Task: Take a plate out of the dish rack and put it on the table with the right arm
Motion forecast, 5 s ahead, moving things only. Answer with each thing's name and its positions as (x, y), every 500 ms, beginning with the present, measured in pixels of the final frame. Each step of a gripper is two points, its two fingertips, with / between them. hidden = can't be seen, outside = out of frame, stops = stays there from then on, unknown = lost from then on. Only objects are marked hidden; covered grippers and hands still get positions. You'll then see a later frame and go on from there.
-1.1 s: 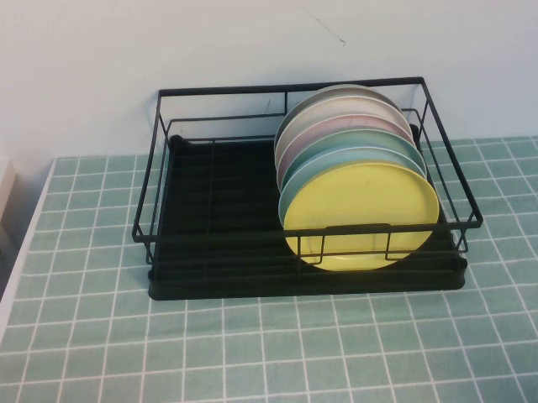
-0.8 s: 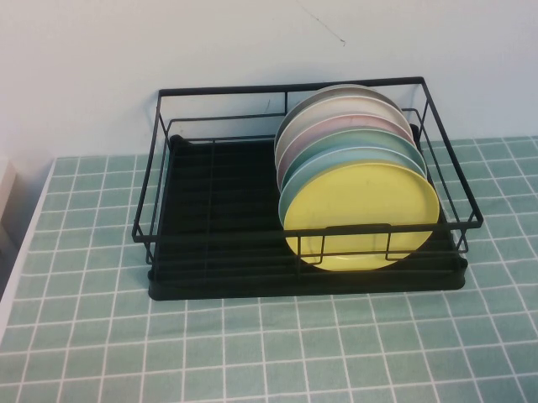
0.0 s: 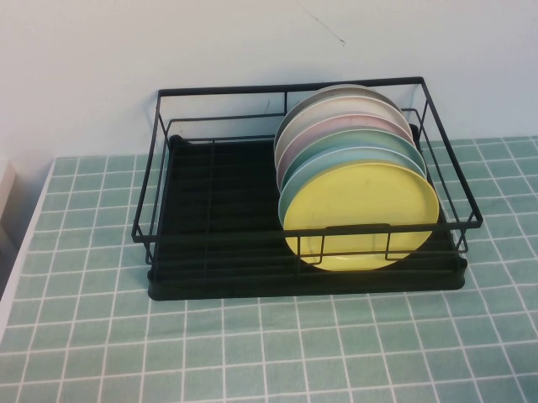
yellow plate: (361, 216) (361, 216) (361, 216) (361, 216) (361, 216) (361, 216) (361, 216) (361, 213) (367, 192) (388, 183) (357, 339)
robot's right gripper: outside outside outside outside (518, 149)/(520, 141) (401, 180)/(405, 145) (384, 182)/(387, 148) (376, 189)/(379, 159) (386, 135)/(387, 126) (463, 147)/(469, 140) (412, 304)/(419, 304)

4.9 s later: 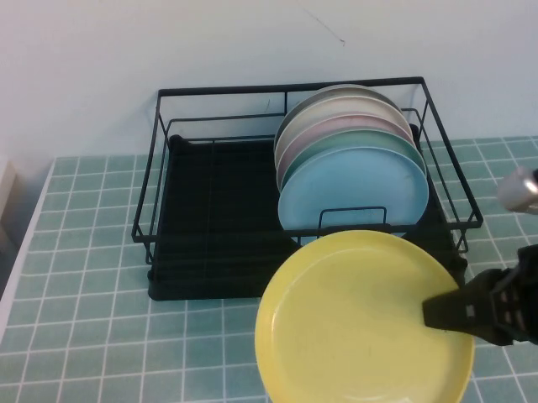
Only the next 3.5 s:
yellow plate: (364, 336) (329, 349) (316, 372) stops
robot's right gripper: (427, 307)/(434, 306) (380, 321)/(385, 319) (365, 318)/(387, 304) (385, 290)/(395, 269) (456, 161)/(456, 161) outside outside outside

